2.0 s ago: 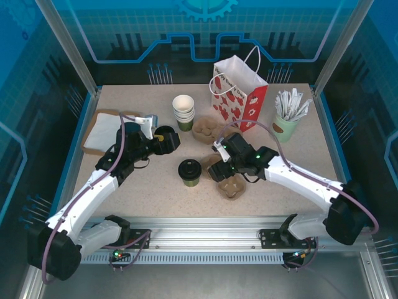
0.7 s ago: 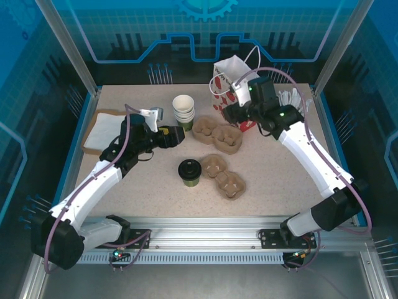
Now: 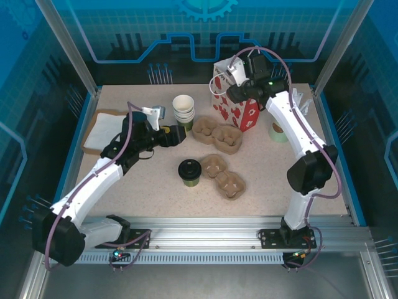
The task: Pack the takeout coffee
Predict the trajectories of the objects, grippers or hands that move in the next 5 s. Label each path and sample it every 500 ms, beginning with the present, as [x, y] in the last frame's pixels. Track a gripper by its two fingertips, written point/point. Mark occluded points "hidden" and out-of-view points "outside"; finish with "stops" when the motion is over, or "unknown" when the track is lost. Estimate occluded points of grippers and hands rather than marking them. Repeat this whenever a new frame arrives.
red and white paper bag: [239, 93] [239, 93] [239, 92] [250, 79] [267, 118] [279, 134] [281, 143] [271, 145] [254, 143] [254, 139] [255, 140]
stack of brown pulp cup carriers: [217, 135] [217, 135] [217, 135] [217, 135] [217, 135] [218, 135] [221, 128] [221, 120] stops
robot's left gripper: [170, 130]/[185, 130] [172, 132]/[187, 132] [176, 134]/[192, 135] [197, 133]/[209, 143] [206, 131]/[212, 147] [214, 129]/[214, 147] [221, 119]/[220, 137] [221, 111]/[220, 128] [221, 101]/[226, 120] [203, 102]/[216, 117] [185, 115]/[202, 124]
robot's right gripper: [232, 93]/[243, 86] [235, 94]/[238, 92] [237, 92]/[237, 92] [253, 84]/[253, 84] [274, 121]/[274, 121] [285, 140]/[285, 140] [285, 142]/[285, 142] [274, 147]/[275, 147] [260, 143]/[260, 143] [255, 139]/[255, 139] [251, 143]/[258, 135]

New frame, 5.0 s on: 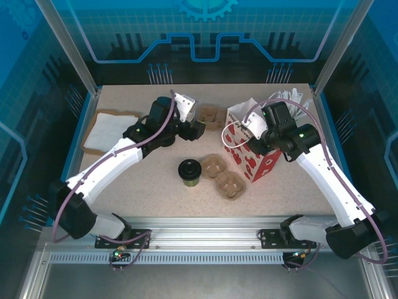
brown pulp cup carrier: [223, 177] [223, 177] [223, 177] [223, 176] [223, 175] [223, 175] [223, 175] [220, 170] [217, 165] [206, 152] [195, 130]
robot's left gripper: [185, 114]/[203, 124] [170, 130]/[187, 133] [166, 138]/[182, 139] [170, 138]/[184, 140] [170, 139]/[185, 141] [171, 140]/[185, 142] [171, 140]/[185, 142] [171, 140]/[185, 142] [170, 141]/[184, 143] [159, 135]/[175, 136] [136, 132]/[154, 130]
robot's right gripper: [251, 143]/[257, 135] [234, 162]/[245, 147] [217, 189]/[226, 178] [218, 182]/[226, 175] [218, 178]/[227, 172] [218, 175]/[226, 170] [218, 176]/[226, 170] [219, 175]/[225, 171] [220, 171]/[225, 168] [205, 152]/[209, 149] [186, 136]/[190, 132]

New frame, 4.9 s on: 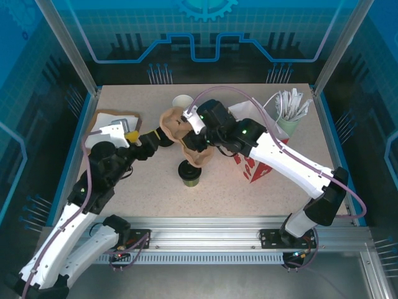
red and white paper bag: [256, 140] [256, 140] [256, 140] [256, 140] [255, 140] [254, 141] [243, 144] stops
brown pulp cup carrier: [186, 136] [231, 107] [257, 105] [267, 106] [265, 108] [261, 110] [249, 109] [244, 115] [246, 119] [246, 123] [245, 126]
robot's left gripper: [138, 132]/[155, 131] [159, 117]/[174, 116] [220, 93]/[234, 100] [237, 100]/[244, 106] [240, 104]/[242, 106] [235, 108]/[235, 108] [225, 111]/[225, 111] [223, 110]/[225, 112] [221, 109]/[223, 111] [220, 109]/[223, 110] [217, 108]/[222, 110]
robot's right gripper: [186, 139]/[190, 135] [231, 111]/[237, 107] [265, 105]/[272, 103] [266, 108]/[273, 106] [266, 109]/[272, 107] [260, 112]/[265, 109] [249, 112]/[253, 109] [244, 116]/[248, 113] [245, 121]/[249, 118] [245, 125]/[249, 123] [244, 130]/[247, 127]

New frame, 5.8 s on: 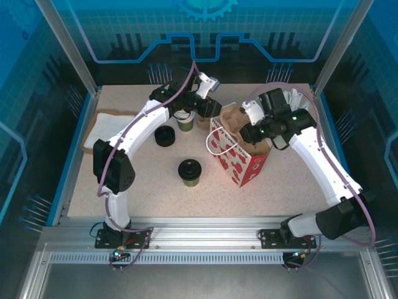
brown pulp cup carrier: [244, 131] [245, 132] [245, 134] [244, 137] [241, 143] [239, 147] hidden hidden hidden hidden hidden
robot's left gripper: [215, 107]/[221, 110] [214, 103]/[221, 107] [210, 97]/[219, 102] [196, 101]/[207, 107] [189, 106]/[201, 111] [189, 111]/[201, 117] [188, 113]/[200, 119] [187, 114]/[199, 119] [185, 118]/[198, 123] [182, 124]/[195, 129] [162, 139]/[175, 138]
robot's right gripper: [243, 134]/[247, 132] [244, 138]/[247, 135] [242, 139]/[246, 137] [238, 143]/[243, 140] [235, 148]/[239, 145] [231, 157]/[238, 153] [227, 161]/[237, 155] [226, 152]/[239, 143] [225, 132]/[240, 122] [228, 120]/[245, 109] [196, 152]/[207, 134]

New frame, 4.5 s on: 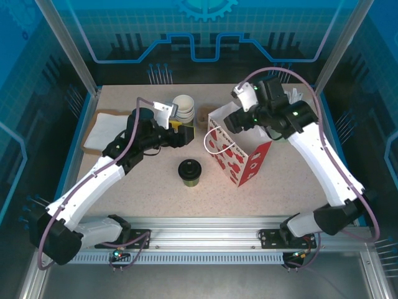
robot's left gripper: [182, 124]/[195, 129] [161, 139]/[175, 138] [139, 151]/[150, 145] [142, 152]/[153, 146] [143, 152]/[154, 146] stops
robot's right gripper: [228, 120]/[245, 109] [195, 153]/[206, 135] [180, 173]/[190, 154] [184, 174]/[194, 156] [186, 174]/[194, 158] [186, 175]/[194, 159] [185, 176]/[194, 159] [186, 176]/[195, 158] stops

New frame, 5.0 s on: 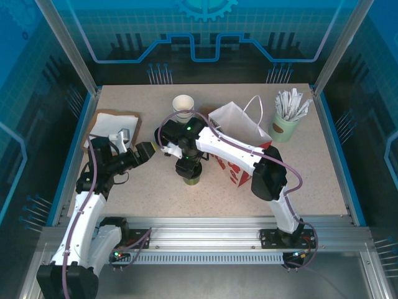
green coffee cup with black lid: [191, 171] [185, 163] [181, 141] [210, 116] [244, 114] [244, 124] [246, 132] [247, 138] [248, 141] [247, 144] [247, 146]
robot's left gripper: [146, 152]/[155, 146] [143, 151]/[153, 145] [133, 134]/[144, 129] [166, 113]/[179, 114] [209, 103]/[221, 110] [221, 107]/[226, 111] [223, 109]/[224, 110] stops
robot's right gripper: [187, 173]/[194, 160] [186, 169]/[193, 156] [174, 146]/[181, 132] [220, 116]/[232, 103] [247, 121]/[261, 111] [244, 128]/[257, 118] [244, 134]/[257, 125] [242, 138]/[253, 129] [242, 144]/[254, 135] [242, 148]/[253, 140] [242, 150]/[252, 142]

